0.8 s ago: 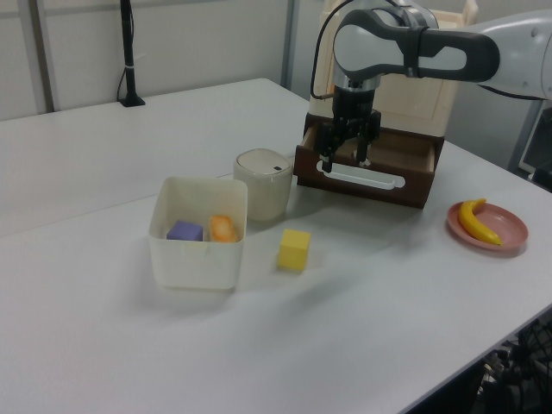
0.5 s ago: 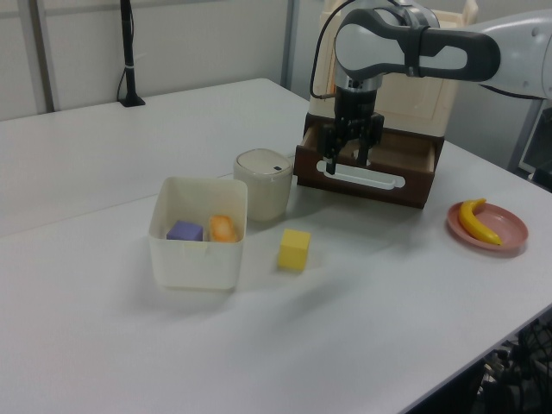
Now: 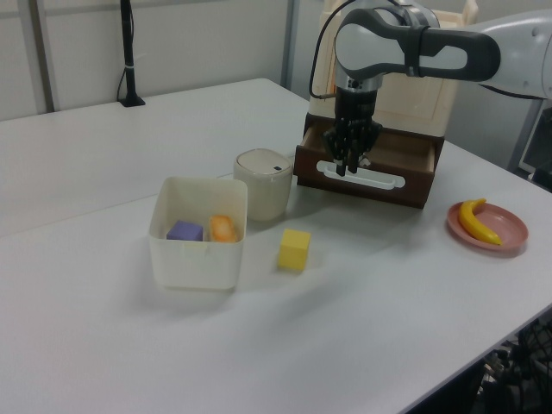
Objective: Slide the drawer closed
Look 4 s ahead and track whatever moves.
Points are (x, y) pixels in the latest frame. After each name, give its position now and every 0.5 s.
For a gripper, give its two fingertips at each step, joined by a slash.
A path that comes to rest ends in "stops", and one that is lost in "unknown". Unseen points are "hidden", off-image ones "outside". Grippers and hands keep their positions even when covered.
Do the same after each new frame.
brown drawer with white handle: (368, 161) (368, 161) (368, 161) (369, 161) (372, 154) (375, 140) (377, 135) stops
gripper: (353, 171)/(342, 174) (352, 173)/(344, 174) (353, 178)/(344, 178) (357, 180)/(349, 179) (357, 184)/(350, 182) (373, 164)/(366, 163) (378, 158)/(371, 157) (373, 163)/(364, 161) (366, 161)/(348, 162)

